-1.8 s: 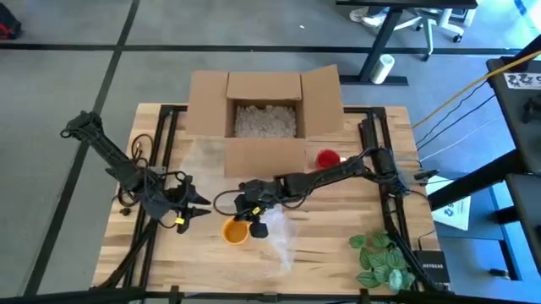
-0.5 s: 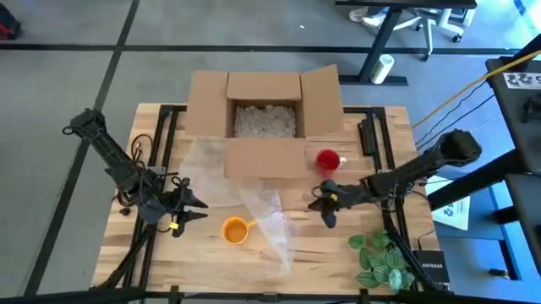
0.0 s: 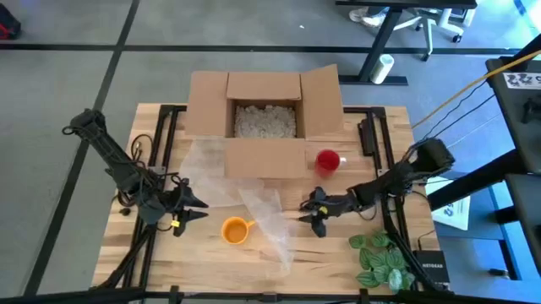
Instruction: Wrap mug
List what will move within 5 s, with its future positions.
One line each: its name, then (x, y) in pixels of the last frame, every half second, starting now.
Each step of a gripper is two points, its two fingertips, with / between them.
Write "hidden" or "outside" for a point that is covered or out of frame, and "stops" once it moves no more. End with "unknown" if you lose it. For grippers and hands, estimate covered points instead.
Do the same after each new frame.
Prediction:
right gripper: (298, 210)/(297, 220) (281, 213)/(280, 220) (263, 215)/(260, 221) (243, 217)/(243, 221) (258, 210)/(259, 214) (273, 204)/(274, 207) (278, 199)/(279, 205) (271, 204)/(270, 213) (257, 216)/(257, 222) (243, 224)/(245, 229) (230, 228)/(233, 234)

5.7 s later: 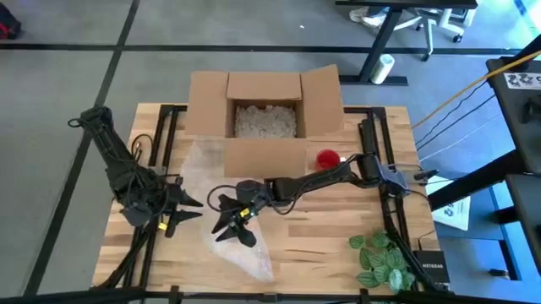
clear bubble wrap sheet: (224, 209) (224, 209) (224, 209) (224, 209) (224, 209) (224, 209) (223, 209) (221, 209) (222, 209) (228, 210) (235, 212)
left gripper: (204, 205)/(203, 215) (204, 206)/(203, 215) (204, 207)/(203, 216) (201, 215)/(201, 224) (199, 222)/(198, 231) (198, 227)/(198, 236) (200, 224)/(200, 233) (207, 223)/(209, 233) (219, 225)/(221, 235) (236, 226)/(237, 236) (250, 226)/(250, 236)
right gripper: (211, 233)/(216, 241) (217, 221)/(223, 225) (226, 209)/(234, 212) (238, 217)/(246, 220) (239, 226)/(248, 229) (234, 226)/(243, 230) (231, 228)/(239, 231) (230, 228)/(238, 231) (232, 230)/(240, 233) (243, 232)/(250, 235) (254, 235)/(262, 238)

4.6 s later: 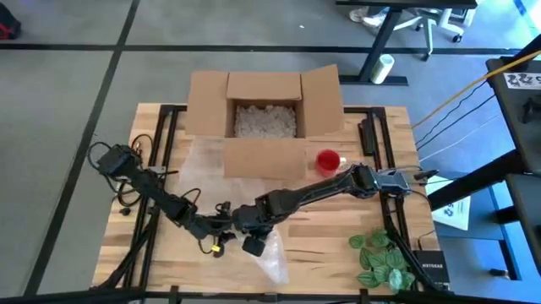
left gripper: (240, 226)/(241, 236) (252, 226)/(252, 236) (236, 228)/(234, 238) (234, 228)/(234, 234) (236, 225)/(235, 231) (238, 228)/(237, 235) (240, 231)/(239, 239) (243, 234)/(241, 242) (248, 238)/(246, 246) (247, 238)/(244, 246) (241, 243)/(240, 249)
right gripper: (246, 232)/(254, 236) (256, 236)/(264, 239) (256, 237)/(264, 241) (254, 238)/(262, 241) (257, 238)/(265, 241) (255, 240)/(263, 243) (254, 242)/(261, 245) (252, 244)/(260, 247) (251, 242)/(258, 245) (249, 240)/(257, 243) (249, 245)/(256, 248)

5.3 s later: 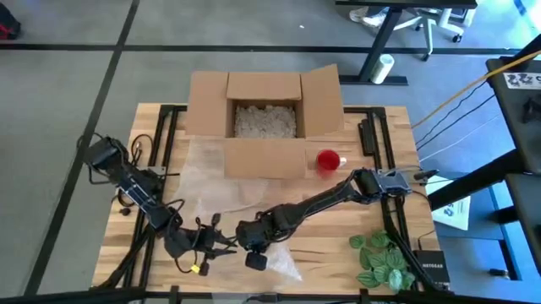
left gripper: (238, 246)/(237, 252) (245, 241)/(243, 248) (250, 238)/(249, 246) (249, 239)/(247, 246) (247, 239)/(246, 246) (245, 240)/(244, 247) (242, 245)/(241, 250) (242, 247)/(241, 252) (249, 244)/(247, 248) (244, 249)/(242, 253) (244, 250)/(242, 254)
right gripper: (249, 247)/(256, 251) (248, 247)/(254, 251) (251, 242)/(258, 246) (254, 247)/(261, 250) (257, 251)/(264, 254) (260, 255)/(267, 258) (257, 251)/(263, 255) (253, 249)/(259, 252) stops

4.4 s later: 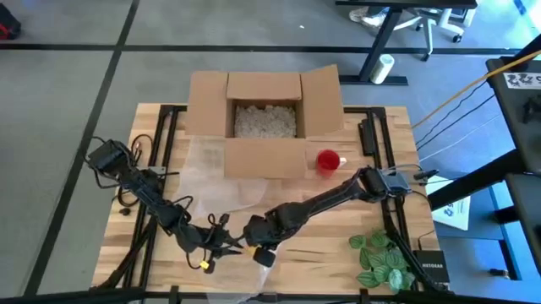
left gripper: (244, 248)/(243, 253) (243, 250)/(241, 254) (248, 248)/(246, 252) (258, 240)/(256, 246) (259, 239)/(257, 245) (251, 242)/(251, 248) (232, 236)/(230, 241) (221, 229)/(220, 235) (229, 231)/(227, 235) (243, 239)/(240, 243) (243, 239)/(241, 241)
right gripper: (257, 247)/(263, 251) (254, 247)/(260, 251) (254, 248)/(260, 251) (260, 247)/(265, 250) (263, 244)/(269, 247) (268, 240)/(274, 243) (266, 244)/(272, 247) (268, 246)/(274, 249) stops

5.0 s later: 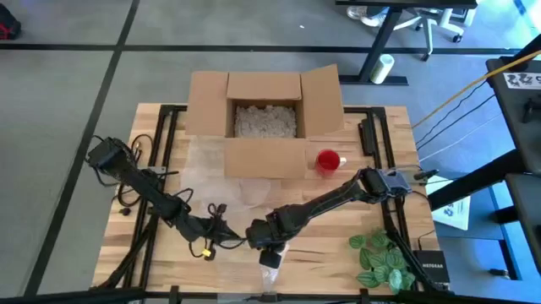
left gripper: (243, 239)/(241, 241) (225, 229)/(222, 231) (217, 221)/(216, 225) (232, 228)/(230, 231) (247, 235)/(245, 238) (256, 238)/(255, 241) (263, 239)/(261, 245) (269, 241)/(266, 249) (268, 244)/(264, 252) (262, 247)/(257, 254) (254, 245)/(252, 252)
right gripper: (265, 248)/(270, 252) (264, 249)/(270, 253) (264, 249)/(270, 253) (263, 249)/(269, 252) (263, 248)/(269, 252) (266, 244)/(273, 248) (269, 238)/(275, 242) (261, 237)/(267, 240) (258, 244)/(265, 248) (261, 249)/(268, 253) (264, 250)/(270, 253)

